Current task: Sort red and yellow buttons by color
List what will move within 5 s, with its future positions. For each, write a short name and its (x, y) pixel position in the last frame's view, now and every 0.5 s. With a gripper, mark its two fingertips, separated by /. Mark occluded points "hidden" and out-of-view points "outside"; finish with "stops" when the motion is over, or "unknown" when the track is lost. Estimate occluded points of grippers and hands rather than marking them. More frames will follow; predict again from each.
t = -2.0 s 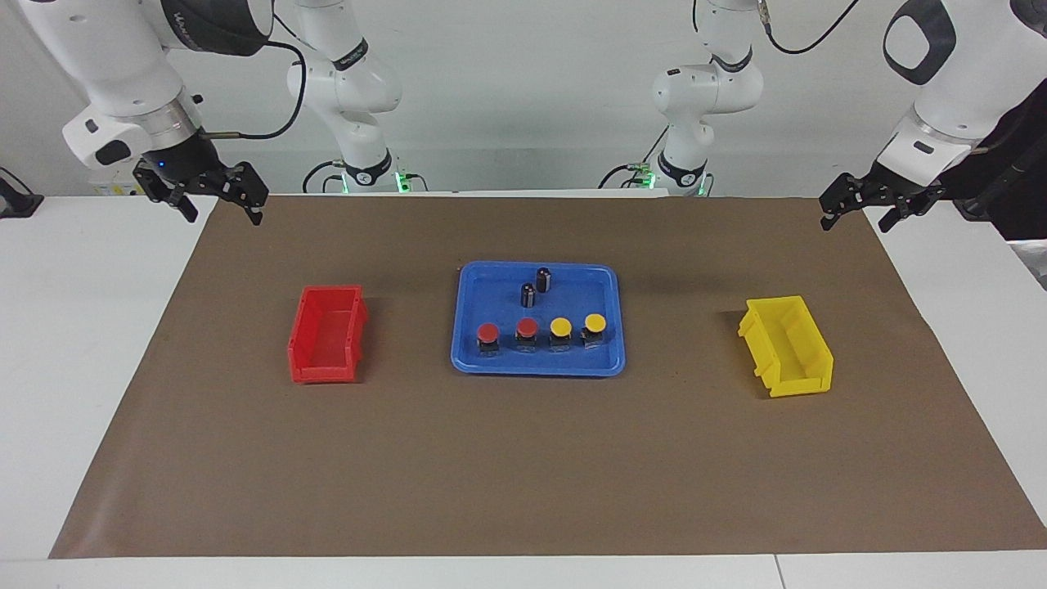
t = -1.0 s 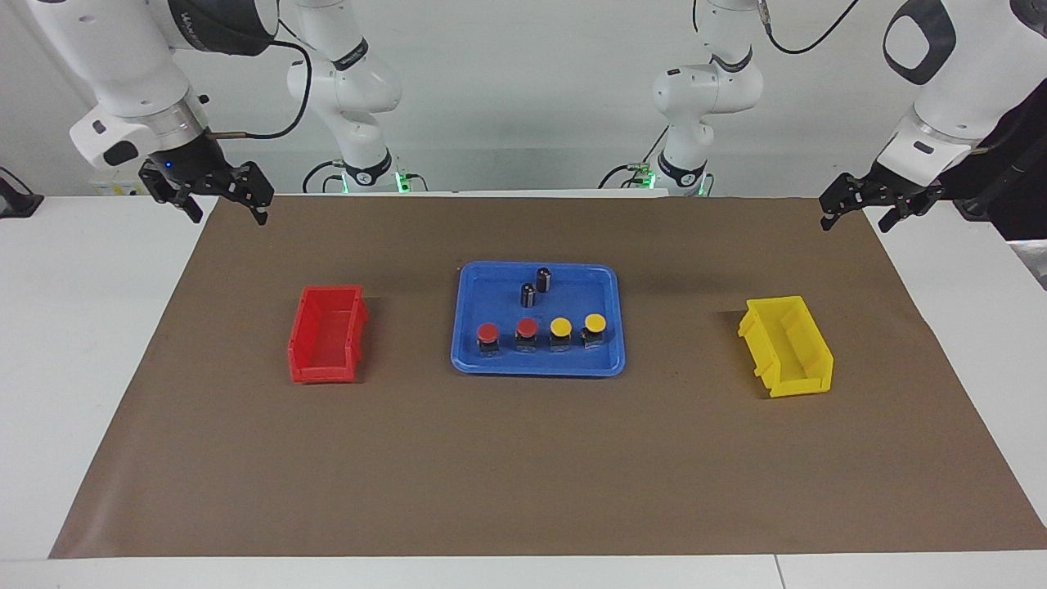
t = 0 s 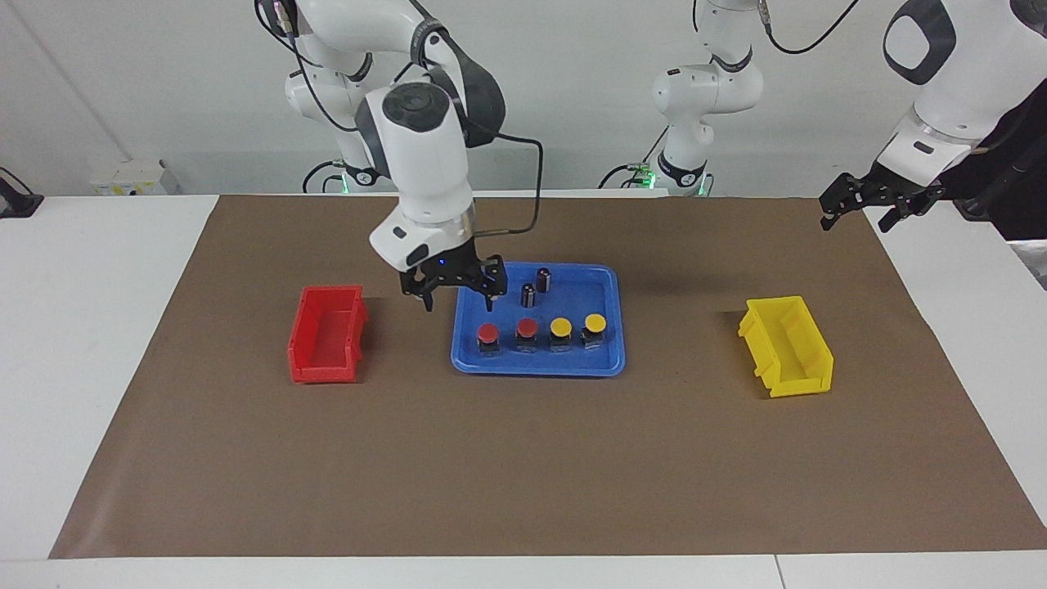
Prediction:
red push button: (487, 339) (487, 339) (487, 339) (487, 339) (468, 337) (354, 314) (315, 317) (328, 322) stops
yellow push button: (594, 330) (594, 330) (594, 330) (594, 330) (594, 330) (594, 330) (594, 330) (594, 330) (594, 330) (598, 328) (649, 307)
robot's left gripper: (829, 226)/(883, 227) (829, 226)/(883, 227) (829, 226)/(883, 227) (829, 226)/(883, 227) (829, 226)/(883, 227) (828, 226)/(882, 228) (690, 271)/(741, 271) (589, 325)/(629, 323) (583, 329)/(618, 327) (584, 329)/(604, 327) (651, 294)/(672, 290)
robot's right gripper: (433, 309)/(487, 310) (457, 333)/(505, 332) (466, 336)/(504, 335) (470, 335)/(499, 334) (468, 336)/(488, 335) (326, 302)/(349, 301) (301, 310)/(323, 309) (317, 318)/(337, 317) (307, 315)/(343, 312) (279, 301)/(324, 296) (339, 305)/(387, 302)

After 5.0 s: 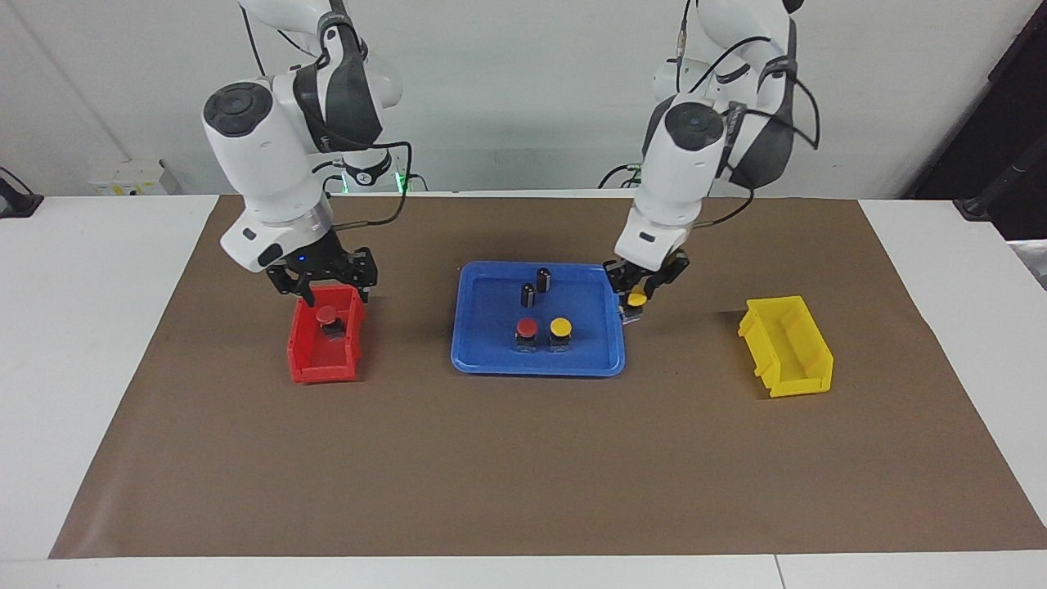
red push button: (525, 335) (525, 335) (525, 335) (525, 335) (525, 335) (432, 338) (327, 345) stops
yellow push button: (633, 306) (798, 312) (797, 317) (787, 324) stops
robot's left gripper: (634, 298)/(655, 294) (796, 304)/(818, 302) (794, 311)/(814, 311) (783, 317)/(803, 318) (779, 321)/(798, 321) (775, 320)/(802, 321) (769, 303)/(818, 305) (599, 310)/(645, 305) (543, 318)/(587, 315) (541, 328)/(576, 325) (546, 331)/(573, 329)
robot's right gripper: (325, 304)/(373, 300) (471, 310)/(515, 308) (507, 329)/(544, 327) (509, 335)/(543, 333) (514, 335)/(534, 334) (412, 335)/(436, 334) (308, 346)/(332, 345) (304, 341)/(327, 339) (307, 343)/(329, 341) (308, 343)/(334, 341) (279, 323)/(326, 319)

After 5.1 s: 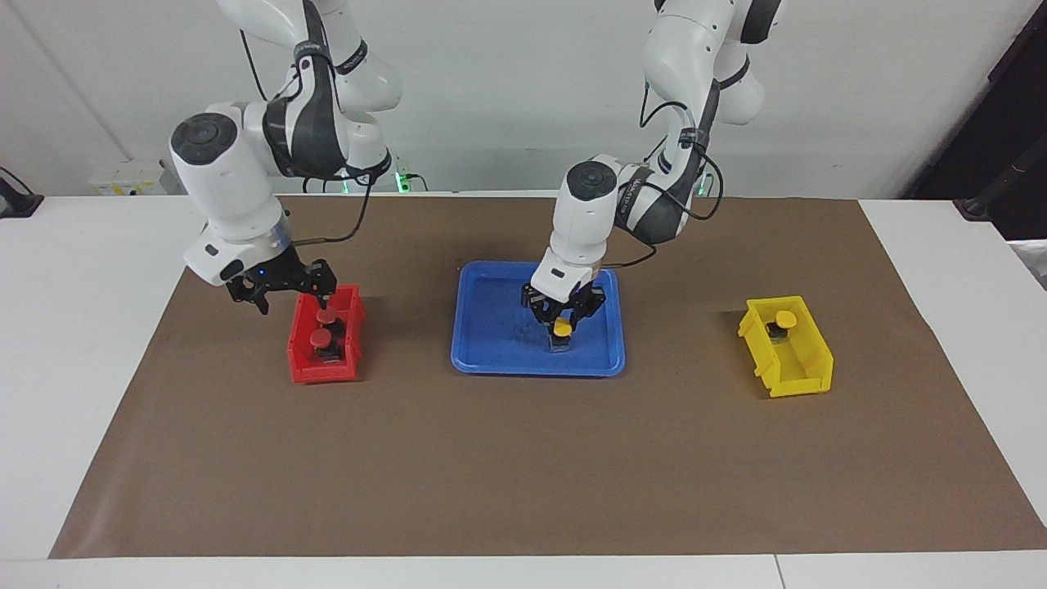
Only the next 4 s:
yellow push button: (561, 334) (599, 339) (744, 350) (811, 356) (806, 356) (800, 359) stops
robot's left gripper: (549, 332)/(570, 330) (592, 336)/(612, 331) (765, 348)/(786, 343) (819, 352)/(840, 348) (803, 350)/(823, 348) (794, 357)/(813, 354) (788, 358)/(813, 355) (805, 339)/(841, 334) (799, 274)/(853, 273)
robot's right gripper: (267, 310)/(321, 306) (218, 218)/(279, 217) (201, 207)/(260, 207) (198, 213)/(257, 213) stops

